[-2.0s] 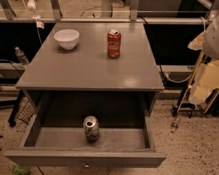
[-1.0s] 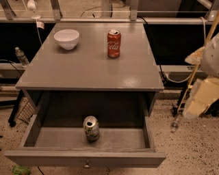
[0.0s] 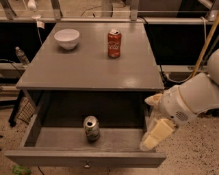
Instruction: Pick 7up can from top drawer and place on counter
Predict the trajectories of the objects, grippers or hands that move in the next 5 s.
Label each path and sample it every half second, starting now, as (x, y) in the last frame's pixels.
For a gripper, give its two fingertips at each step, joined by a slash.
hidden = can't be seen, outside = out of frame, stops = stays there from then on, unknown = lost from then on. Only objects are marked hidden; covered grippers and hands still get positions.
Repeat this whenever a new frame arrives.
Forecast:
robot gripper with cream fingers: (143, 148)/(145, 100) (142, 148)/(144, 101) (137, 148)/(140, 103) (125, 145)/(129, 105) (113, 145)/(118, 107) (105, 145)/(111, 108) (97, 143)/(104, 108) (93, 141)/(99, 107) (89, 141)/(95, 107) (84, 137)/(89, 112) (83, 132)/(87, 115)

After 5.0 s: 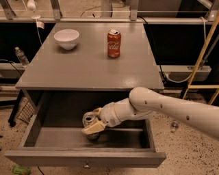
silver-green 7up can: (91, 126) (105, 121) (119, 116) (129, 110) (131, 102) (132, 88) (134, 74) (132, 64) (134, 58) (139, 59) (139, 60)
robot gripper with cream fingers: (83, 132)/(87, 115) (97, 125)/(101, 109) (111, 119)/(115, 104) (120, 113)/(125, 98) (122, 105)/(127, 89) (123, 92)/(128, 74) (125, 77)/(129, 59) (123, 66)/(129, 49) (126, 60)/(132, 45) (131, 59)/(137, 46) (131, 59)/(137, 46)

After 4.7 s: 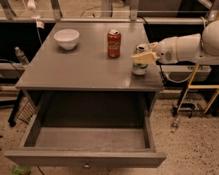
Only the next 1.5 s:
robot gripper with cream fingers: (132, 58)/(139, 46) (130, 60)/(137, 46) (129, 68)/(142, 44) (136, 67)/(152, 42)

